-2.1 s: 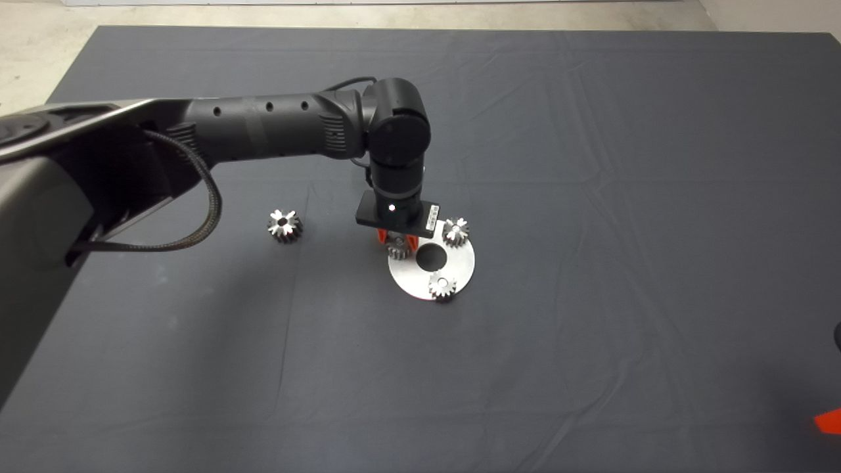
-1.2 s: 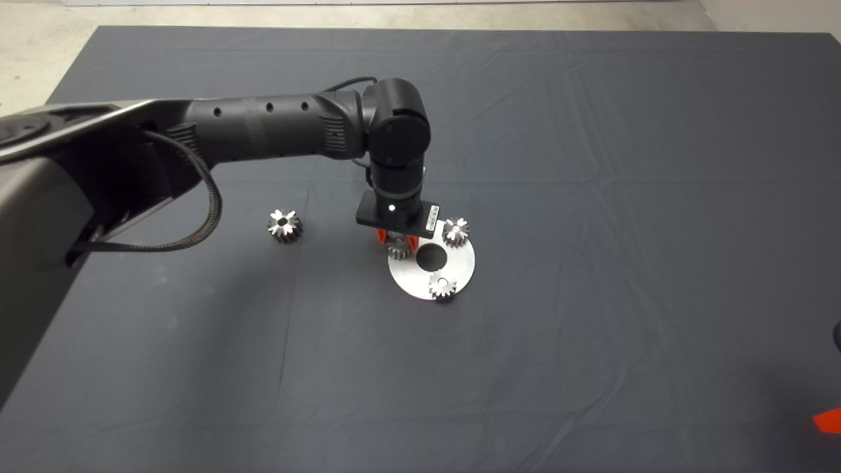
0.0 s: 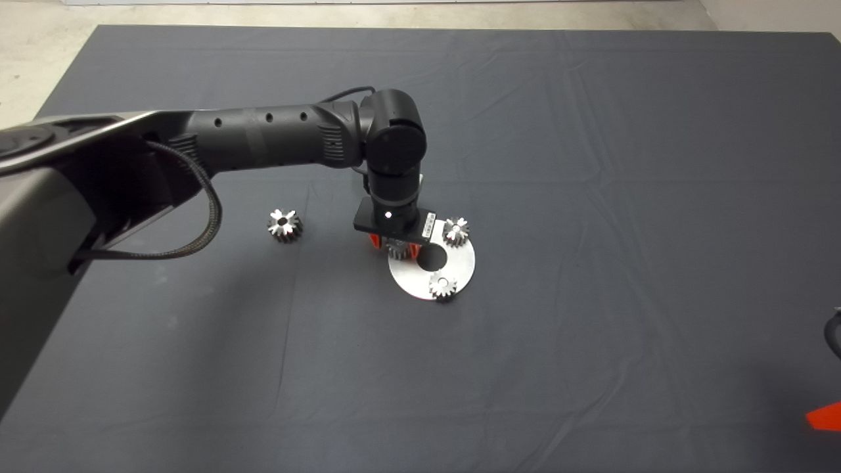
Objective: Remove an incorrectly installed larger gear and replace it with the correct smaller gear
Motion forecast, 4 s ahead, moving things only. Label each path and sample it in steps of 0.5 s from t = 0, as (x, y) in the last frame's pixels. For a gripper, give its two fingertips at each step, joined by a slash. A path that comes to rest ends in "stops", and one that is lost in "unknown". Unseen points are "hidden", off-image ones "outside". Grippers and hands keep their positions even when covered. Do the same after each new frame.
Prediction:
left gripper: (376, 248)/(414, 259) (380, 203)/(423, 216) (367, 194)/(419, 209) (257, 214)/(319, 225) (185, 256)/(238, 266) (169, 332)/(188, 344) (163, 360)/(174, 375) (160, 377)/(169, 393) (158, 392)/(166, 409)
right gripper: (806, 417)/(816, 430) (796, 411)/(805, 424) (771, 389)/(781, 401) (781, 377)/(790, 388) (787, 369)/(795, 381) outside outside outside (556, 394)/(562, 406)

